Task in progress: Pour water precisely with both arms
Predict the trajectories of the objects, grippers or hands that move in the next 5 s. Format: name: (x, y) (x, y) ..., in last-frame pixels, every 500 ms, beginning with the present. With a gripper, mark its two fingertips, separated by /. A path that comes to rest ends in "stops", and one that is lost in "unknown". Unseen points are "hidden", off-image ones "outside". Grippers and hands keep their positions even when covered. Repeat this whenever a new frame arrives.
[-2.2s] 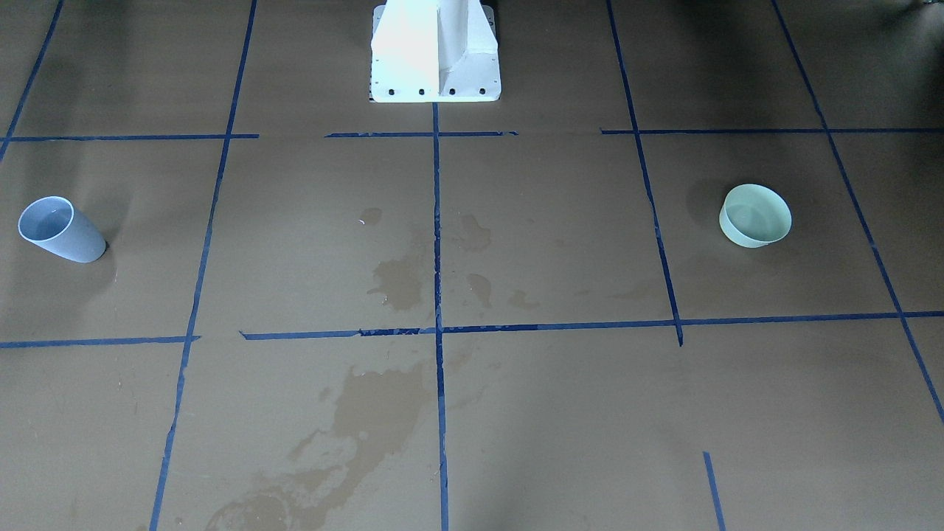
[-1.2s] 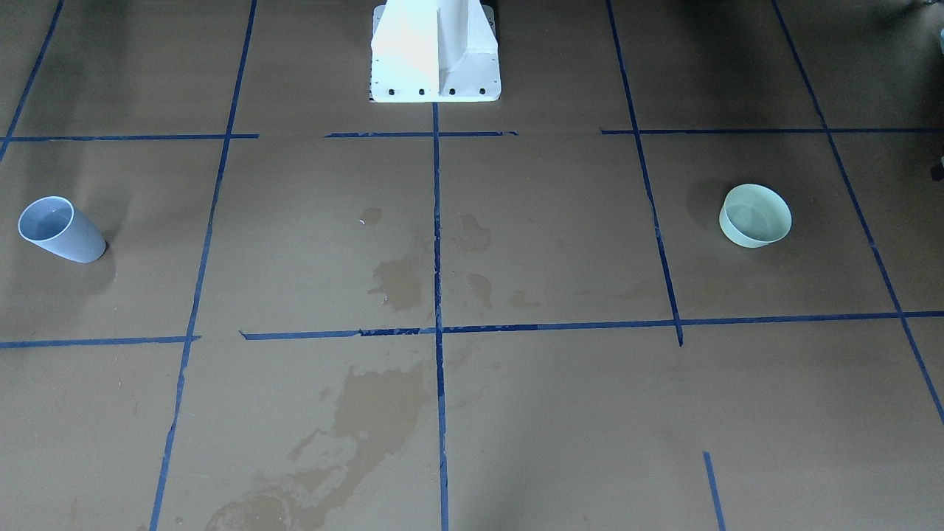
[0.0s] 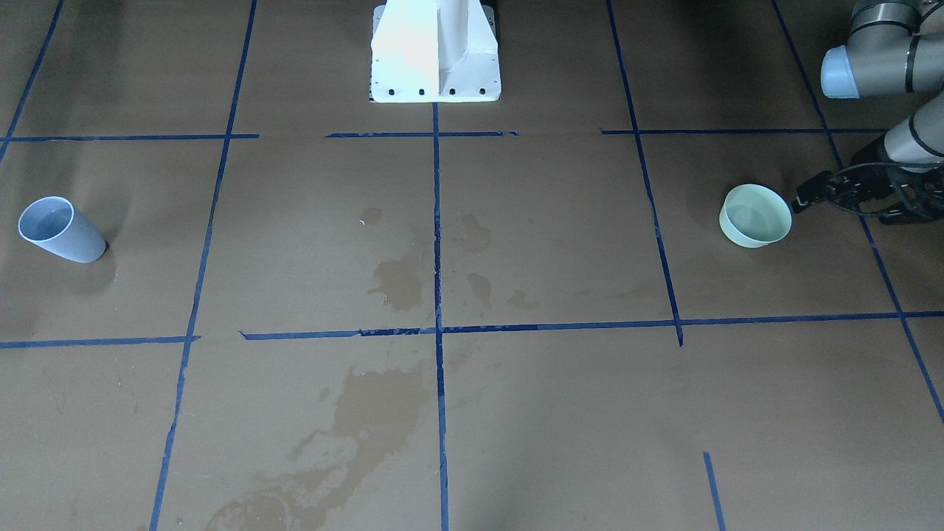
pale green bowl: (755, 215) (755, 215) (756, 214) (758, 212) (675, 216) (588, 219) (536, 226) (486, 233) (437, 240) stops
robot's left gripper: (844, 206)/(799, 208) (814, 203)/(770, 205) (809, 209)/(767, 209) (783, 220)/(771, 219) (744, 224)/(743, 224) (611, 230)/(610, 230) (490, 242)/(488, 241) (461, 244)/(459, 244) (471, 248)/(451, 244) (498, 241)/(446, 232) (510, 234)/(458, 225)
robot's right gripper: outside outside outside outside outside outside outside outside outside outside (52, 193)/outside

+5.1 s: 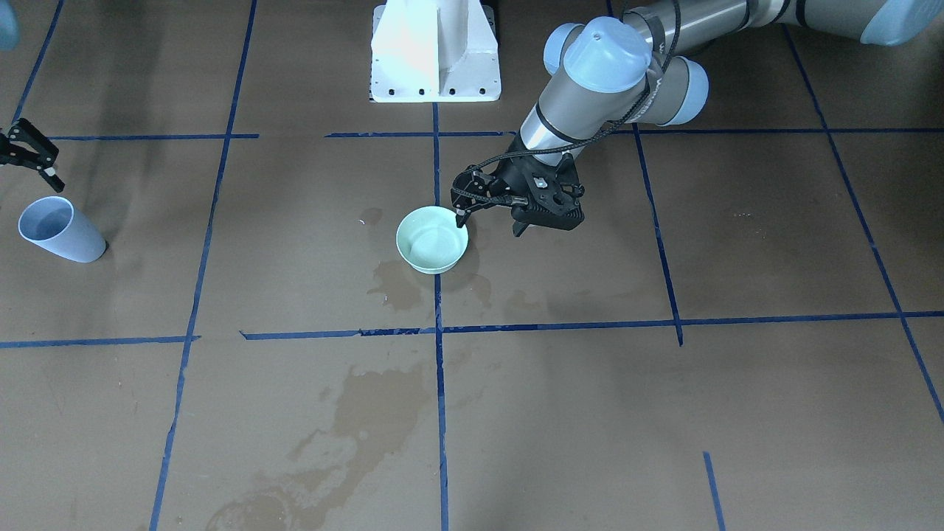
robot's left gripper: (511, 233)/(459, 224) (520, 229)/(469, 222) (521, 228)/(470, 221) (521, 228)/(470, 221) (522, 227)/(471, 220) stops
robot's right gripper: (62, 191)/(2, 212) (60, 184)/outside (48, 197)/outside (70, 196)/(7, 204) (80, 199)/(20, 203) (85, 207)/(26, 210) (93, 216)/(35, 218) (104, 223)/(45, 224) (97, 225)/(39, 227) (110, 234)/(53, 237) (98, 242)/(39, 243)

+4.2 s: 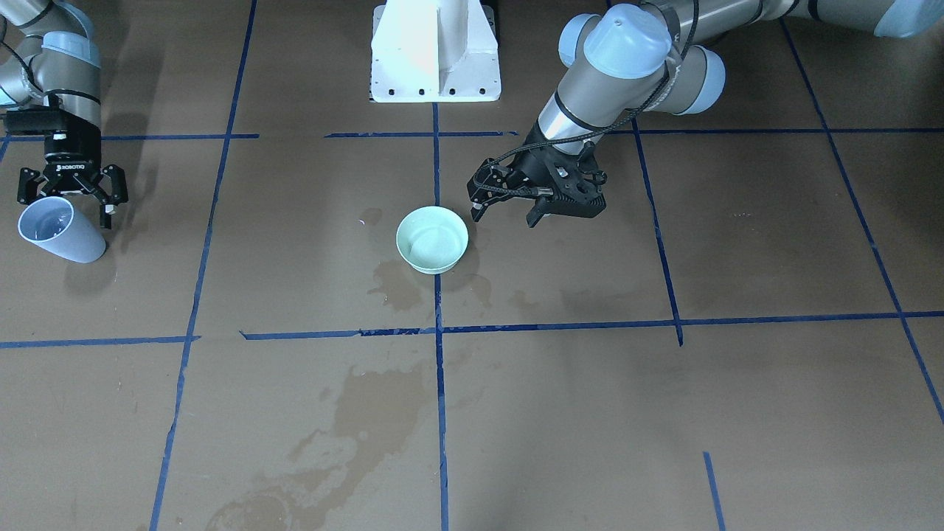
light blue cup: (63, 230) (61, 233) (59, 236) (60, 238) (62, 240) (141, 243) (226, 246) (300, 246) (335, 236) (355, 232) (362, 233)
robot's right gripper: (101, 229)/(44, 232) (104, 238)/(46, 240) (93, 245)/(33, 246) (99, 253)/(42, 254) (97, 262)/(47, 264) (151, 279)/(97, 285) (246, 283)/(193, 293) (337, 256)/(290, 268) (368, 247)/(325, 258) (380, 246)/(342, 253) (381, 248)/(351, 252)

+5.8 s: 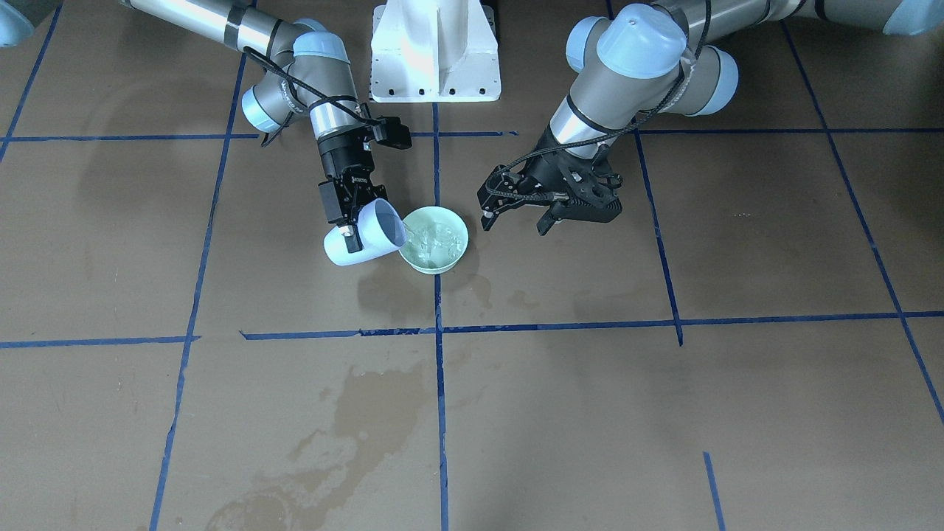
light blue cup: (366, 233) (362, 222) (330, 213) (233, 211) (137, 208) (65, 211) (63, 230) (61, 250) (60, 259) stops
robot's right gripper: (382, 248)/(358, 250) (388, 239)/(359, 242) (369, 226)/(327, 233) (270, 219)/(220, 230) (136, 216)/(81, 225) (100, 228)/(45, 236) (94, 255)/(42, 262) (93, 273)/(44, 280) (92, 276)/(43, 283) (95, 273)/(38, 281) (86, 264)/(28, 273)

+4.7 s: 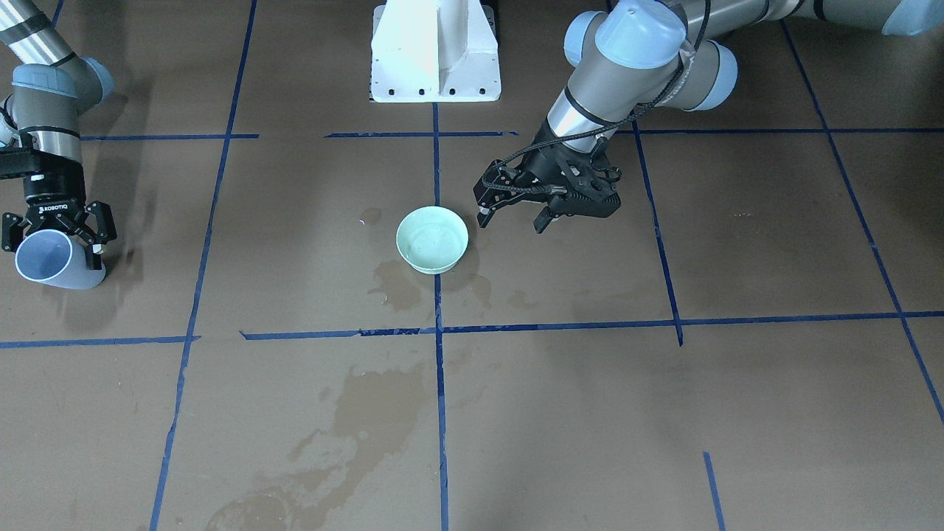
pale green bowl: (432, 240) (432, 240) (432, 240) (432, 240) (432, 240) (432, 240) (434, 241) (436, 242) (439, 243) (492, 254) (578, 253)
robot's left gripper: (533, 230)/(482, 224) (533, 229)/(481, 224) (530, 226)/(478, 222) (528, 223)/(476, 218) (519, 223)/(469, 221) (505, 225)/(456, 228) (493, 226)/(449, 232) (478, 234)/(455, 238) (473, 239)/(467, 240) (521, 256)/(520, 256) (642, 254)/(640, 254)
robot's right gripper: (94, 270)/(36, 279) (77, 253)/(20, 264) (67, 228)/(9, 242) (50, 213)/outside outside outside outside outside outside outside outside

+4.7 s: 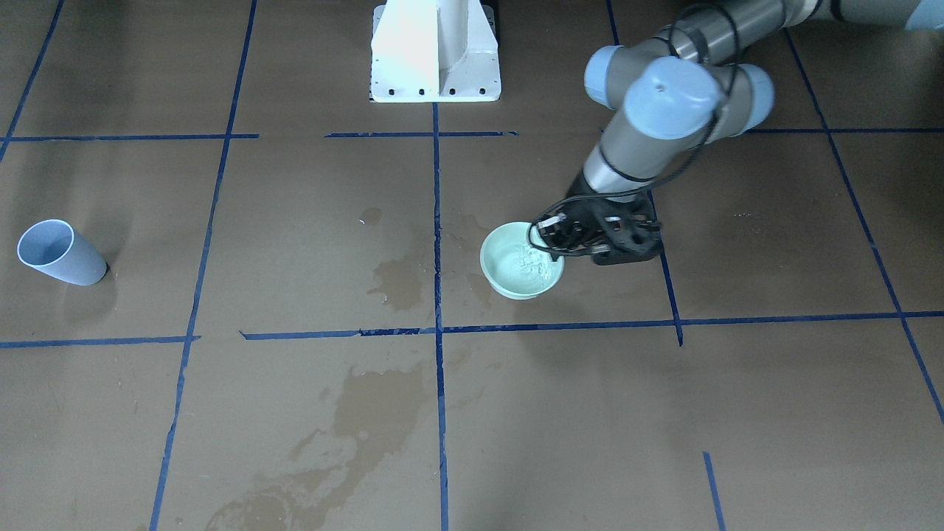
pale green bowl: (521, 260) (632, 247) (720, 236) (752, 230) (776, 226) stops
robot's left gripper: (573, 256)/(571, 257) (705, 247)/(703, 247) (788, 224)/(787, 224) (805, 227)/(804, 227) (816, 235)/(802, 233) (924, 244)/(872, 236) outside outside outside outside outside

